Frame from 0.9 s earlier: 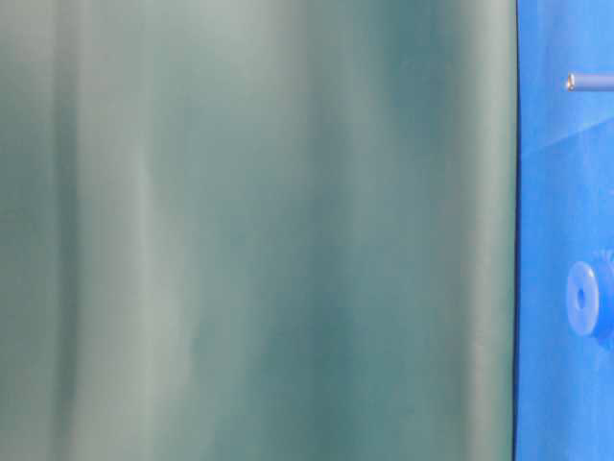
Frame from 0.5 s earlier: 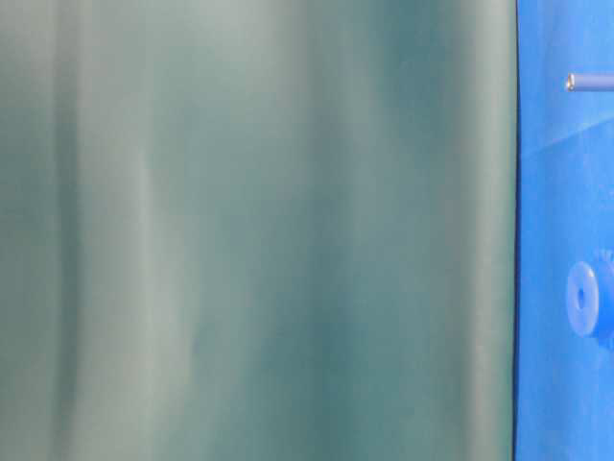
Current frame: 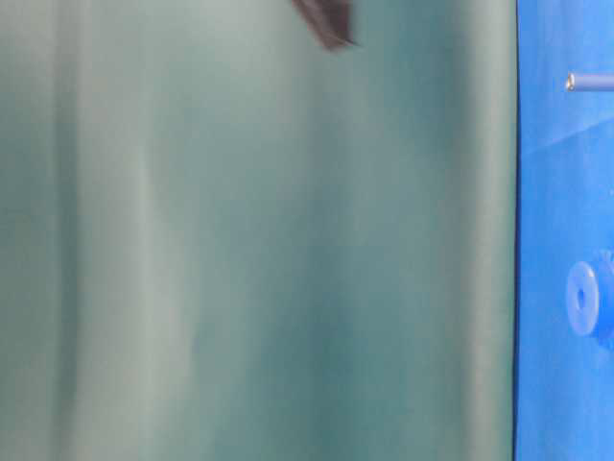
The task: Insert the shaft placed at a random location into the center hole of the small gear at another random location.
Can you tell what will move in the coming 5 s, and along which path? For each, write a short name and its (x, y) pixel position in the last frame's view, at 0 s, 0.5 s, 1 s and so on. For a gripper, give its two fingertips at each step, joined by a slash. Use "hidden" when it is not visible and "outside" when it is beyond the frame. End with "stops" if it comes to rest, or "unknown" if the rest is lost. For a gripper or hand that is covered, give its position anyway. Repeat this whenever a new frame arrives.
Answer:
metal shaft: (606, 83) (606, 83) (606, 83) (606, 82) (598, 91) (562, 135) (527, 179) (502, 224) (511, 271) (523, 299) (539, 300)
black robot gripper: (346, 43)/(331, 47) (495, 75)/(467, 72) (587, 98)/(557, 91) (578, 102)/(569, 101) (569, 111)/(561, 110) (534, 155)/(527, 154) (500, 199)/(493, 198) (475, 244)/(469, 243) (483, 292)/(478, 290) (496, 322)/(490, 319) (512, 327)/(507, 324)

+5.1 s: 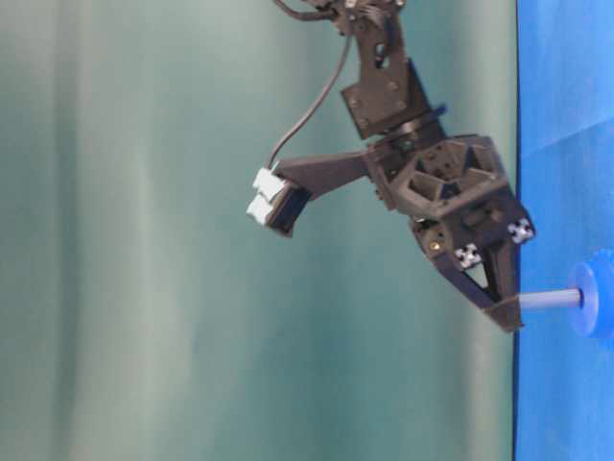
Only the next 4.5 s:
metal shaft: (542, 300) (497, 299) (502, 302) (560, 300) (589, 299) (606, 299) stops
black robot gripper: (515, 327)/(509, 325) (472, 324)/(466, 321) (475, 326)/(470, 324) (532, 325)/(526, 322) (559, 322)/(554, 319) (575, 320)/(569, 316) (563, 322)/(555, 315) (506, 325)/(498, 317) (449, 329)/(440, 318) (413, 331)/(405, 319)

